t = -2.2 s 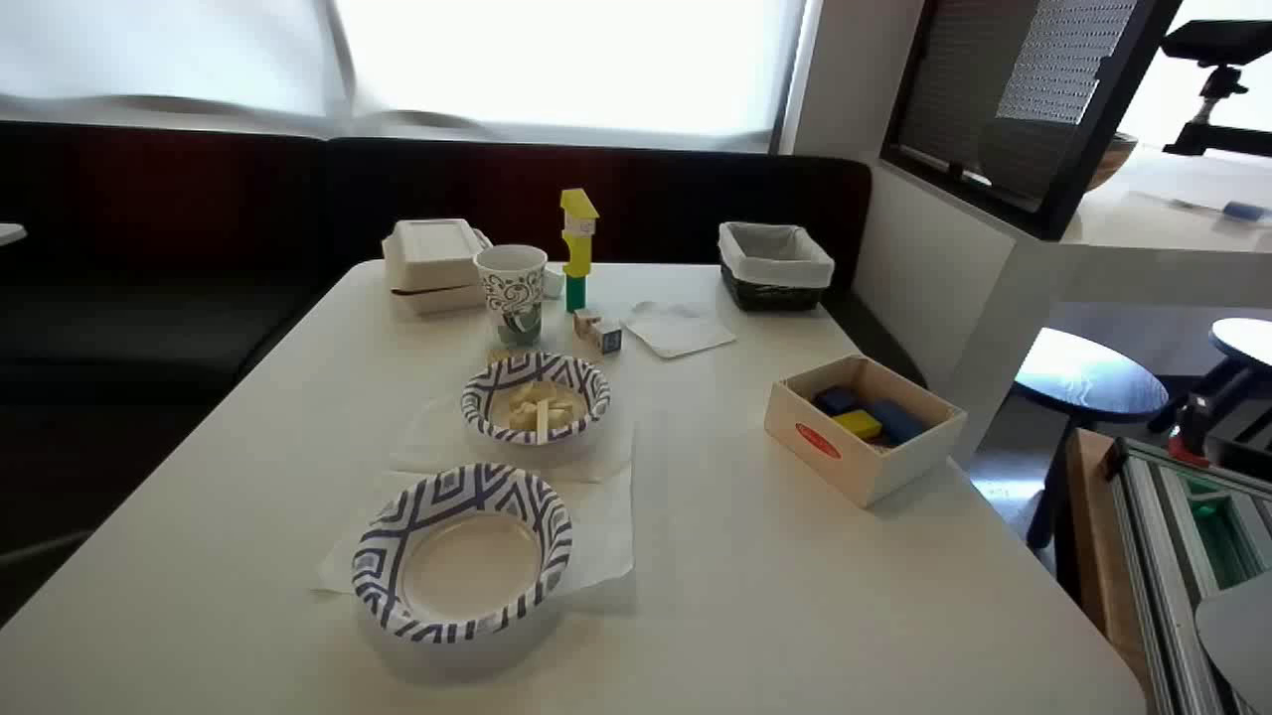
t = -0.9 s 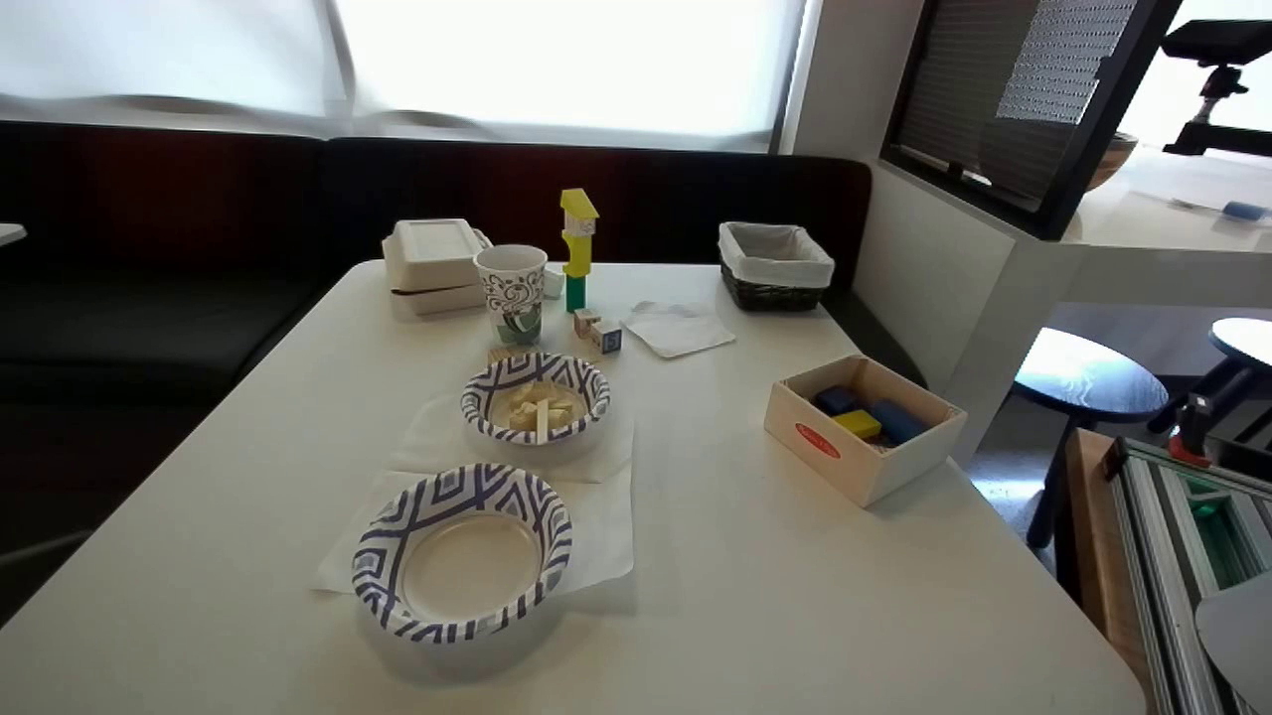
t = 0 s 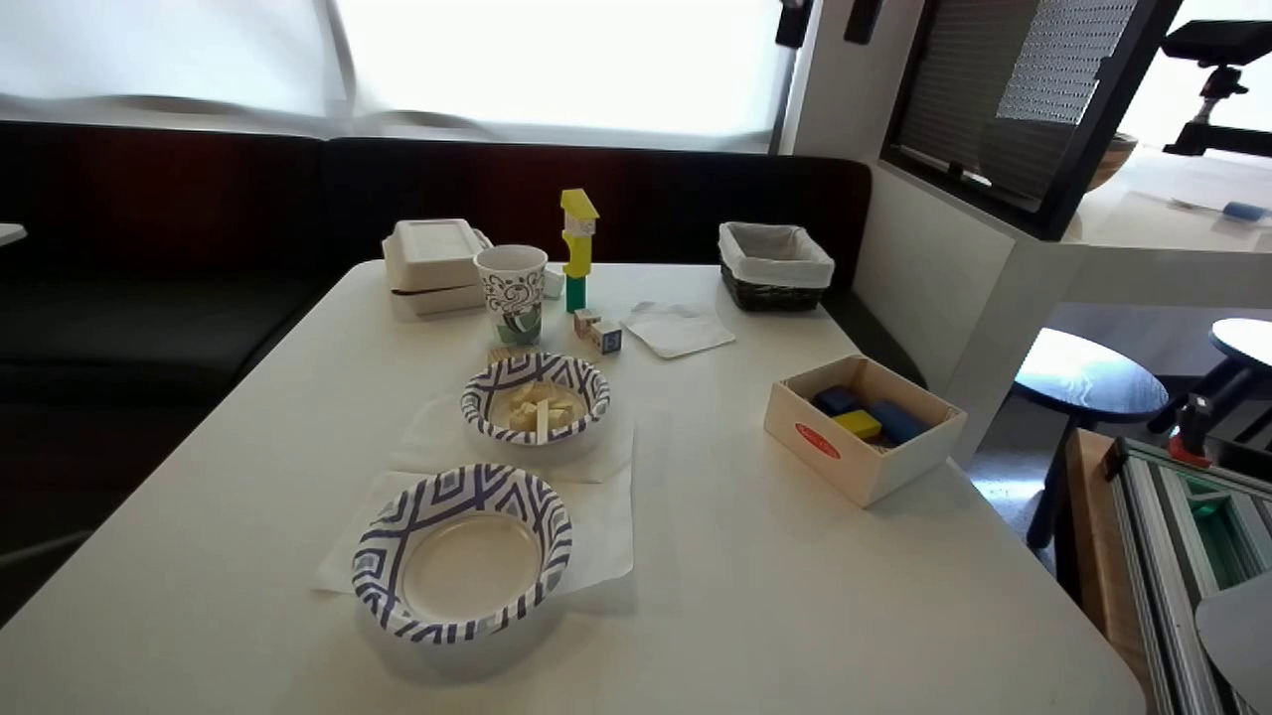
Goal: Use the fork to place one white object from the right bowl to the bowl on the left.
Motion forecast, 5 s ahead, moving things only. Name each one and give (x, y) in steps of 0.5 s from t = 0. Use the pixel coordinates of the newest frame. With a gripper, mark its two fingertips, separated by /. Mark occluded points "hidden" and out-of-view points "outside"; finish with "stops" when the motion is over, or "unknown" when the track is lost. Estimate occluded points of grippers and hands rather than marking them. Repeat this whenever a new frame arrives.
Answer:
gripper: (852, 40)/(792, 45) (833, 188)/(734, 190) (803, 227)/(699, 223) (746, 284)/(635, 279) (634, 384)/(517, 383) (592, 384)/(489, 383) (583, 381)/(485, 381) (588, 385)/(504, 385) (569, 405)/(531, 405) (563, 415)/(528, 416) (555, 418)/(525, 419)

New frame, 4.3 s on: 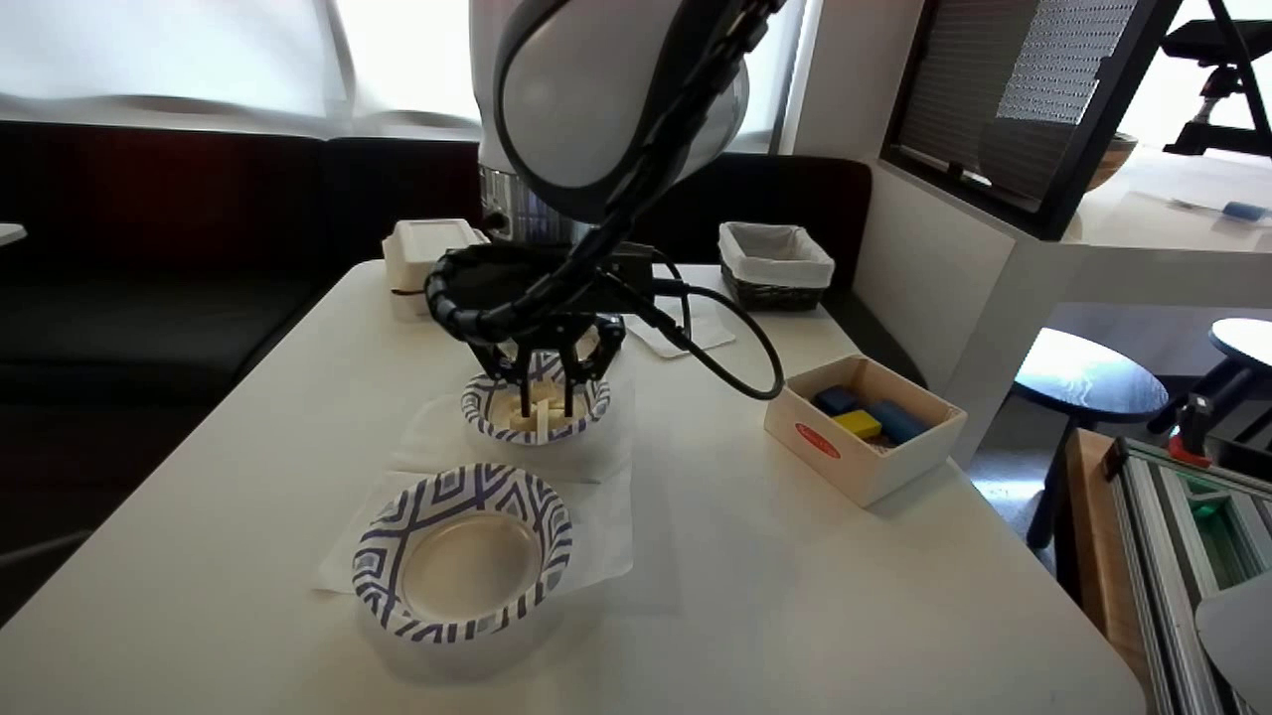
white plastic fork: (543, 417) (543, 417) (543, 417) (536, 401) (524, 373) (520, 346) (532, 341) (570, 348) (586, 335) (595, 317) (595, 317)
gripper: (567, 410)/(529, 411) (556, 417)/(527, 418) (554, 420)/(524, 421) (549, 423)/(521, 423) (535, 414)/(523, 414) (529, 366)/(516, 365) (542, 353)/(528, 353) (603, 378)/(589, 383) (602, 376)/(587, 381) (607, 341)/(592, 349) (607, 309)/(593, 316)

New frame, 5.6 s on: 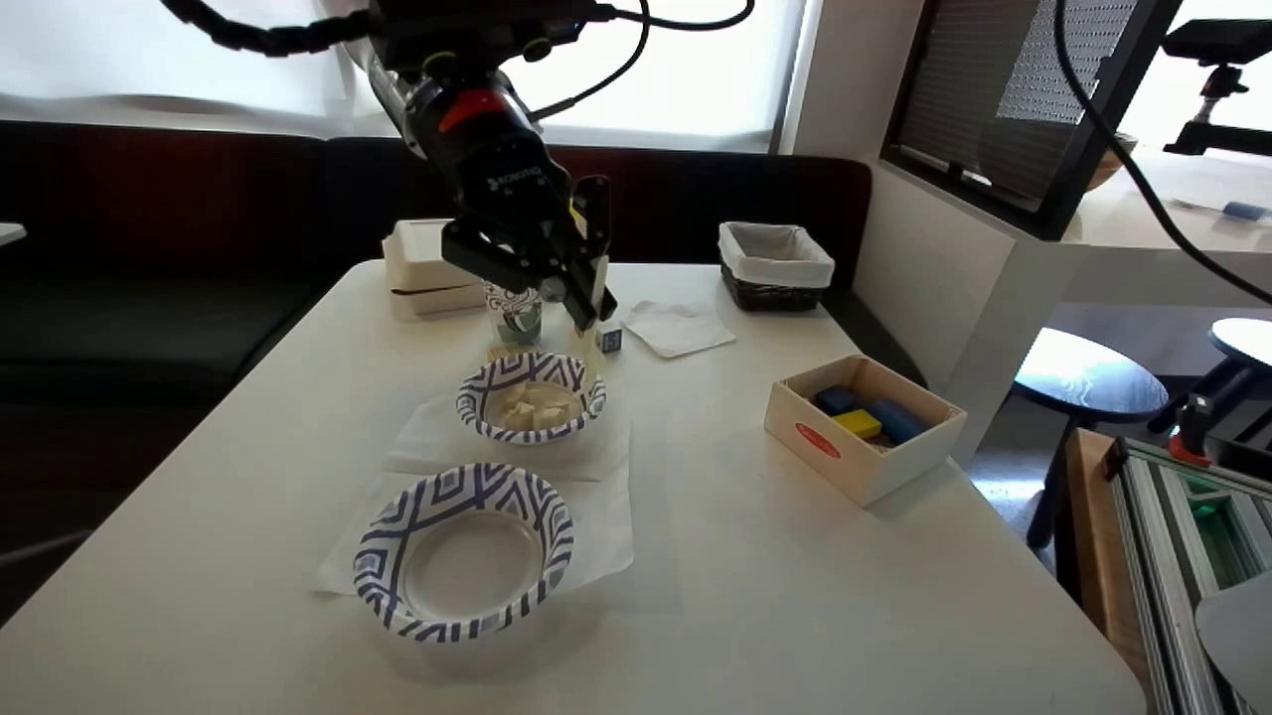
white plastic fork: (594, 322) (571, 344) (547, 355) (539, 364) (532, 373) (527, 379) (523, 372) (515, 358) (519, 364) (526, 380) (517, 367)
off-white food cube: (519, 417) (519, 417) (517, 417) (511, 415) (506, 413) (503, 411) (503, 411) (503, 411) (502, 411) stops
gripper: (612, 314)/(599, 321) (588, 338)/(576, 344) (567, 350)/(555, 355) (561, 359)/(549, 364) (545, 376)/(534, 381) (541, 368)/(530, 373) (540, 368)/(528, 373) (527, 351)/(515, 356) (533, 362)/(522, 367) (541, 380)/(530, 385) (528, 364)/(517, 369)

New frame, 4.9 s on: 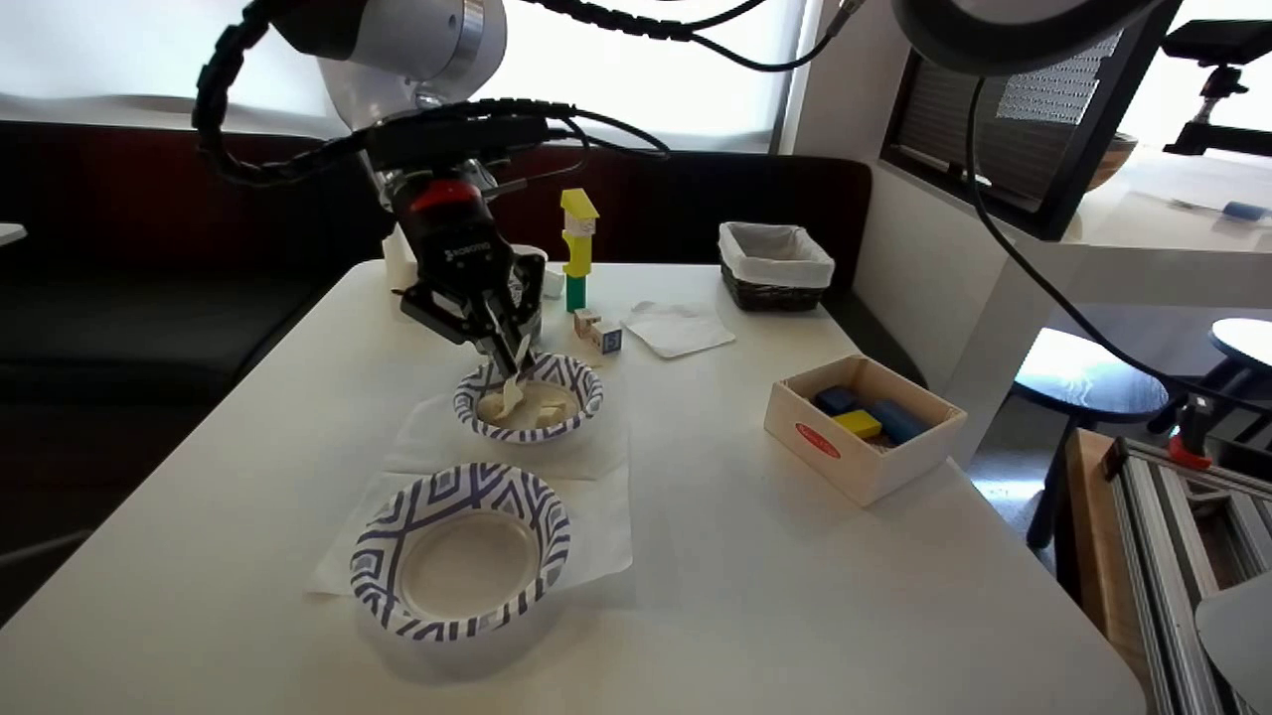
off-white food cube: (493, 407) (497, 407) (497, 407) (497, 407) (497, 407) (500, 408) (506, 413) (507, 413) (501, 390) (499, 400) (502, 438)
gripper: (530, 369)/(519, 374) (522, 347)/(511, 352) (532, 358)/(521, 362) (535, 364)/(524, 368) (533, 371)/(522, 376) (537, 380)/(526, 385) (543, 391)/(532, 395) (544, 395)/(534, 399) (536, 354)/(525, 357) (541, 318)/(530, 319) (561, 317)/(551, 316)

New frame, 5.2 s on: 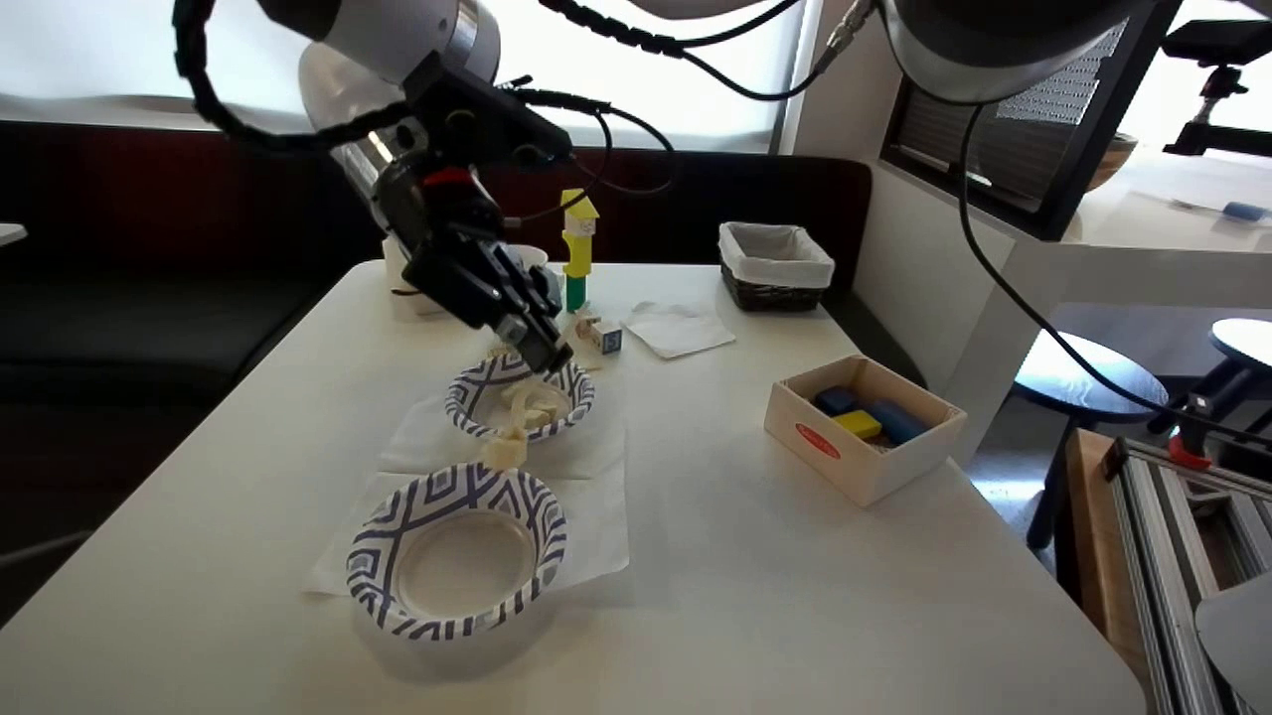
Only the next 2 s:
white plastic fork: (543, 383) (511, 428) (479, 473) (489, 478) (499, 484)
off-white food cube: (503, 453) (477, 492) (451, 530) (454, 525) (456, 519)
blue patterned paper bowl: (457, 552) (454, 539) (451, 526) (451, 521) (451, 515)
gripper: (565, 363)/(555, 364) (528, 480)/(517, 484) (512, 466)/(501, 470) (524, 456)/(493, 466) (513, 379)/(429, 388)

